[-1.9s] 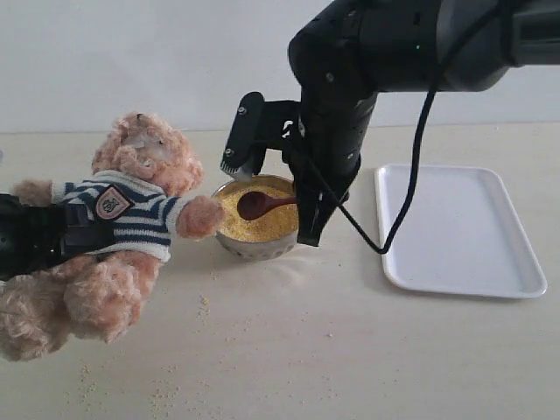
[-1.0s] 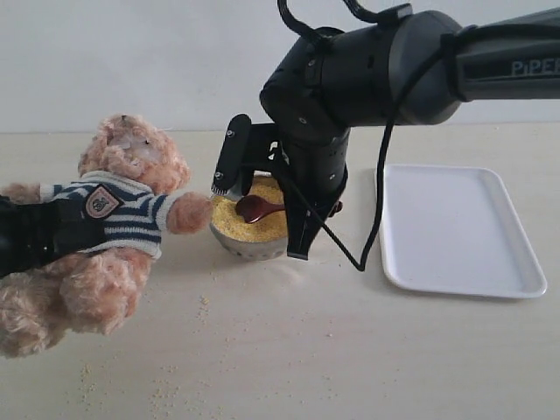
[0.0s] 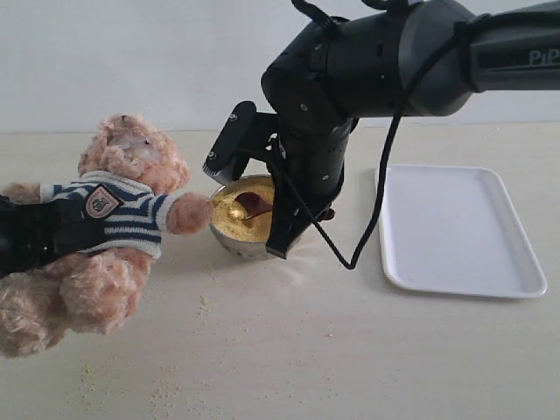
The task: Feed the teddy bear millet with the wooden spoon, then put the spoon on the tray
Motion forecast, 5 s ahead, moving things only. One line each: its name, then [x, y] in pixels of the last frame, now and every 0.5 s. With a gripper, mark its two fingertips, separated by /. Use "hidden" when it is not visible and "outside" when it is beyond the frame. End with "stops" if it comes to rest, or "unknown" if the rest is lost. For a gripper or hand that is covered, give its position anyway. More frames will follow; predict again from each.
wooden spoon: [280, 208] [286, 204] [311, 193] [297, 151] [240, 100] [187, 104] [185, 116] [194, 109] [202, 101] [244, 74] [289, 99]
teddy bear in striped sweater: [97, 236] [97, 236] [97, 236] [97, 236] [107, 233] [109, 233] stops
robot's left gripper: [87, 243]/[106, 234] [87, 243]/[106, 234] [87, 243]/[106, 234] [88, 243]/[107, 233] [101, 238]/[119, 229] stops
robot's right gripper: [301, 220]/[307, 206] [309, 216]/[315, 202] [332, 204]/[338, 190] [321, 165]/[329, 151] [274, 124]/[285, 111] [217, 114]/[227, 100] [228, 126]/[231, 108] [240, 109]/[240, 89] [246, 104]/[245, 85] [227, 131]/[230, 112] [349, 119]/[357, 106]

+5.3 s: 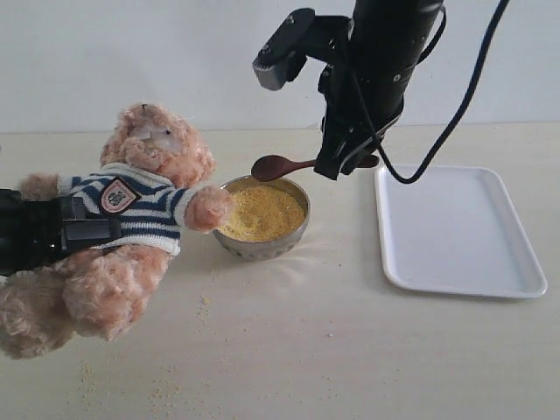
wooden spoon: [310, 164] [303, 185] [301, 193] [300, 195] [299, 195] [299, 196] [294, 175] [286, 150] [237, 135] [162, 102] [182, 105]
robot's right gripper: [337, 169]/[344, 157] [326, 189]/[333, 178] [327, 197]/[331, 185] [316, 209]/[321, 196] [307, 215]/[313, 203] [309, 203]/[316, 190] [328, 154]/[338, 144] [315, 160]/[325, 151] [266, 144]/[277, 137] [195, 122]/[208, 112] [220, 122]/[229, 108]

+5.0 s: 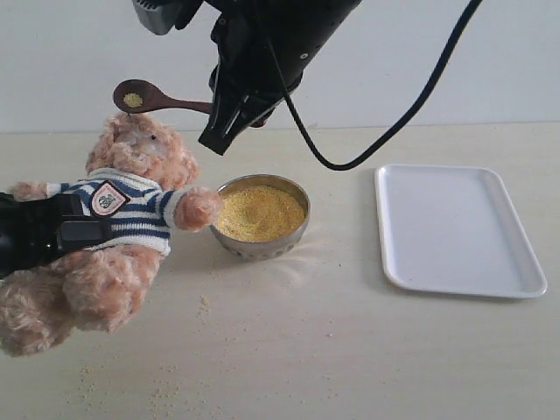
wooden spoon: [182, 105] [176, 127] [185, 118] [179, 114] [191, 108] [196, 108] [208, 74] [230, 18] [406, 42] [426, 129] [424, 128]
teddy bear in striped sweater: [102, 233] [102, 233] [102, 233] [102, 226] [104, 225] [104, 226] [104, 226] [104, 226] [103, 228] [117, 226] [113, 231]
robot's left gripper: [95, 241]/[113, 231] [95, 241]/[113, 231] [95, 241]/[113, 231] [96, 234]/[113, 224] [98, 233]/[115, 223] [98, 233]/[115, 223] [98, 233]/[115, 223] [98, 232]/[115, 224] [81, 225]/[100, 218] [108, 234]/[126, 230] [87, 238]/[120, 232]
robot's right gripper: [220, 122]/[229, 108] [214, 139]/[219, 123] [226, 128]/[229, 111] [211, 120]/[210, 102] [224, 111]/[223, 92] [228, 117]/[227, 98] [240, 118]/[243, 99] [268, 41]/[279, 24] [442, 24]/[459, 16] [448, 157]/[463, 150] [444, 155]/[460, 149]

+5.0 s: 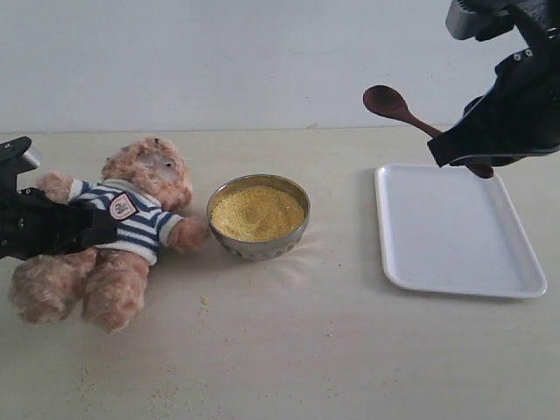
wooden spoon: [424, 128] [424, 129] [422, 129] [421, 131] [419, 133] [416, 137] [414, 145] [414, 153] [414, 152] [432, 157] [455, 164]
robot's left gripper: [89, 238]/[118, 233] [73, 236]/[127, 226] outside/[55, 145] outside outside outside outside outside outside outside outside
robot's right gripper: [444, 155]/[460, 149] [445, 157]/[460, 151] [441, 157]/[457, 151] [441, 158]/[457, 152] [439, 161]/[454, 156] [438, 161]/[453, 155] [435, 180]/[450, 174] [435, 180]/[450, 173] [435, 180]/[450, 174] [457, 181]/[473, 176] [446, 181]/[461, 178]

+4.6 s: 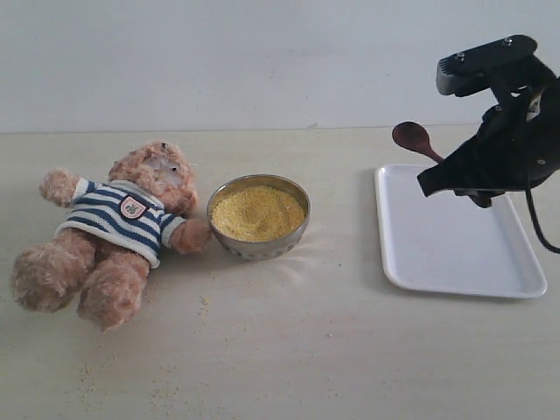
wooden spoon: [439, 160] [461, 165] [458, 196] [454, 205] [451, 208] [449, 209] [450, 213] stops
robot's right gripper: [452, 188]/[467, 183] [467, 192]/[482, 190] [465, 220]/[479, 218] [459, 231]/[473, 229] [458, 229]/[472, 227] [454, 240]/[468, 238] [450, 242]/[473, 238] [458, 226]/[485, 222] [520, 107]/[522, 107] outside outside

